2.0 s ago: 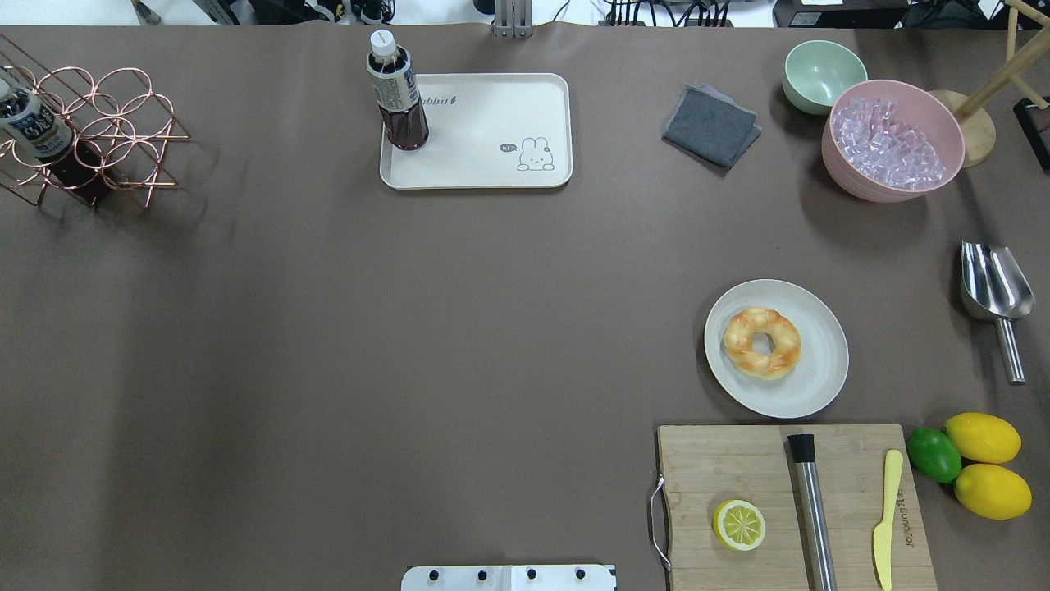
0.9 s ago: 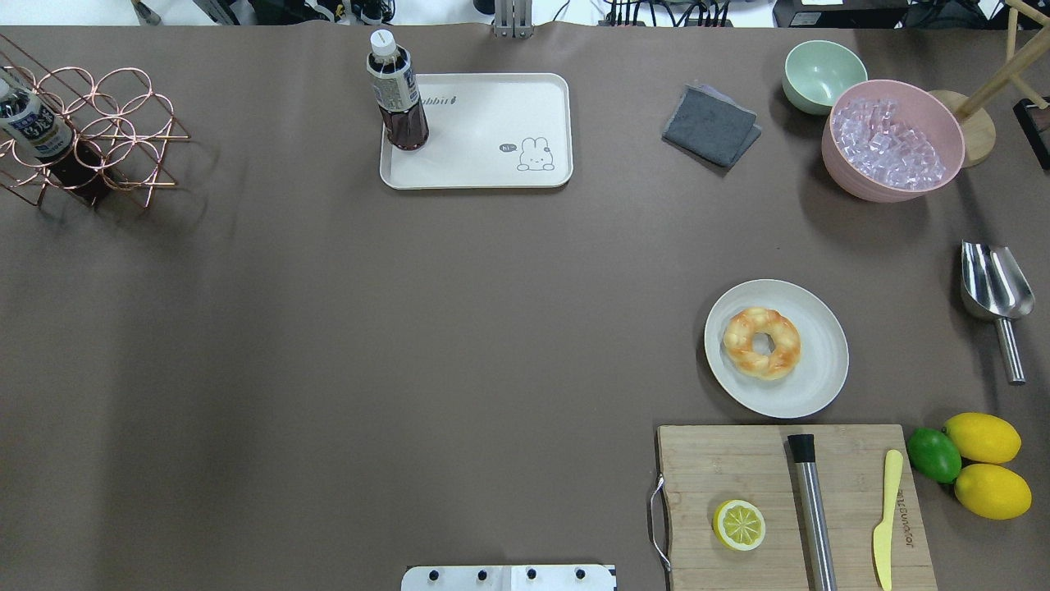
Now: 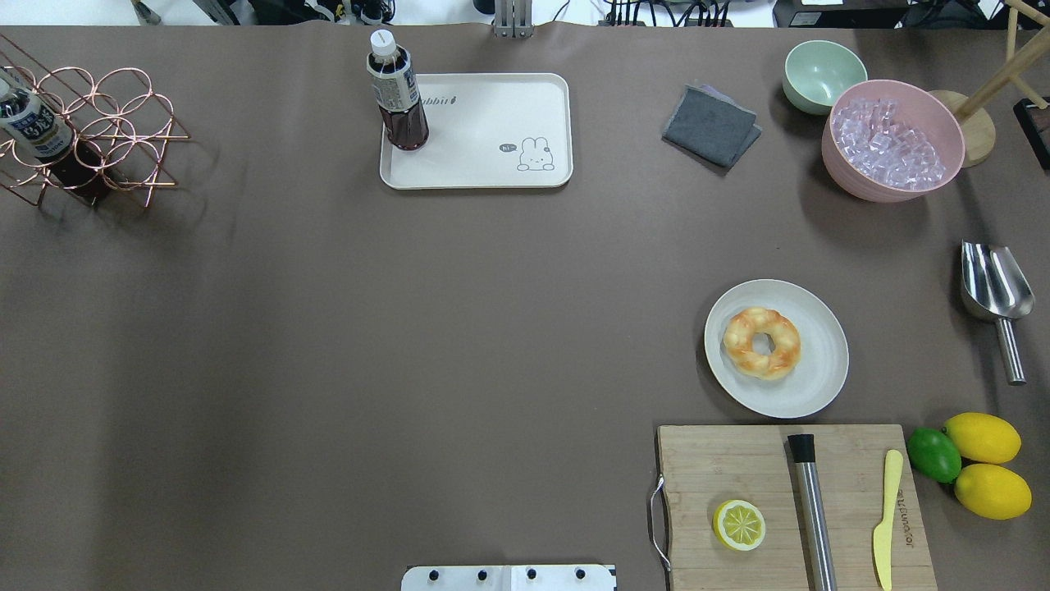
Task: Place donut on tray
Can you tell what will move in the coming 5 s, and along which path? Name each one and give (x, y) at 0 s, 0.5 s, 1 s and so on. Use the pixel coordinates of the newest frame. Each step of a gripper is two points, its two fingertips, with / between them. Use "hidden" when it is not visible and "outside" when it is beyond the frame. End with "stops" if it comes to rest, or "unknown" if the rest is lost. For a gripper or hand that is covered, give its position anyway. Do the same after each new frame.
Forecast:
golden donut: (761, 343) (761, 343) (761, 343) (761, 343) (761, 343) (761, 343) (761, 343) (761, 343) (758, 338) (749, 323) (736, 305)
round white plate: (776, 348) (776, 348) (776, 348) (776, 348) (776, 348) (776, 348) (776, 348) (776, 348) (773, 345) (765, 335) (752, 321)
black robot gripper: outside outside outside outside outside (910, 230)/(899, 243) (842, 269)/(834, 282) (811, 299)/(806, 310) (798, 309)/(796, 321) (807, 312)/(804, 322) (809, 308)/(805, 318)

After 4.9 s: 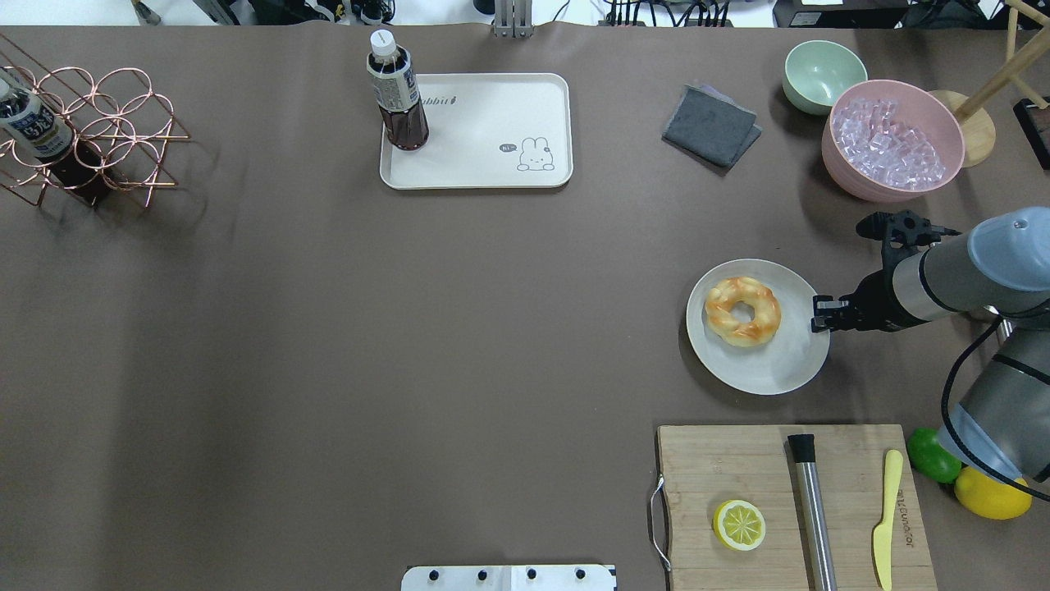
golden donut: (742, 310) (709, 283) (625, 210) (547, 140) (512, 105) (500, 97) (494, 107) stops
round white plate: (758, 327) (725, 297) (634, 222) (550, 152) (513, 115) (498, 107) (491, 119) stops
black robot gripper: (814, 314)/(810, 323) (787, 285)/(783, 295) (692, 215)/(691, 225) (597, 147)/(600, 157) (547, 114)/(552, 124) (525, 109)/(531, 119) (511, 114)/(522, 130) (508, 100)/(518, 120) (534, 87)/(542, 108) (597, 80)/(604, 103) outside

